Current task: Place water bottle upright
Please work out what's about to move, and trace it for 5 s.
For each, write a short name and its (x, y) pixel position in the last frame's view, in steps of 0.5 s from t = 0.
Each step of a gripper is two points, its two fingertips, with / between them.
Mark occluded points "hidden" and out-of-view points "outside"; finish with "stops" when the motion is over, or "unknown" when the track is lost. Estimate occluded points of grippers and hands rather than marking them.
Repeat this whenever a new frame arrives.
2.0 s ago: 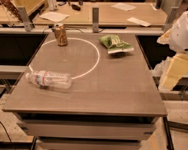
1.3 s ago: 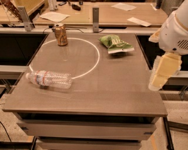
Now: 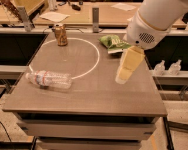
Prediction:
robot gripper with yellow fingers: (120, 82)/(121, 69) (111, 88)/(112, 75) (101, 93)/(102, 79) (90, 97)/(92, 83) (78, 101)/(80, 86) (67, 98)/(70, 83) (56, 97)/(60, 82) (49, 95)/(54, 80) (48, 93)/(53, 78) (54, 92)/(58, 77) (58, 89)/(61, 77)

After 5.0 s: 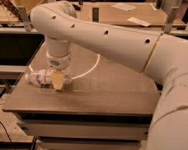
clear plastic water bottle: (49, 77) (50, 75) (49, 71) (53, 56) (56, 46) (63, 41) (65, 40) (73, 47) (80, 54) (85, 61) (86, 64)
robot gripper with yellow fingers: (58, 89)/(61, 77) (60, 85)/(61, 76) (61, 82)/(63, 72) (66, 71)/(68, 61) (66, 64)/(68, 54) (71, 62)/(72, 52) (72, 62)/(74, 51) (76, 68)/(77, 57) (80, 73)/(81, 63) (82, 79)/(83, 69) (83, 81)/(84, 72)

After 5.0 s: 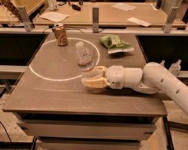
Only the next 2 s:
clear plastic water bottle: (86, 64) (86, 65) (86, 66) (90, 66) (98, 67)
robot gripper with yellow fingers: (83, 81)/(84, 72) (83, 83)/(84, 71) (82, 85)/(84, 71) (85, 92)/(89, 66) (92, 94)/(96, 65)

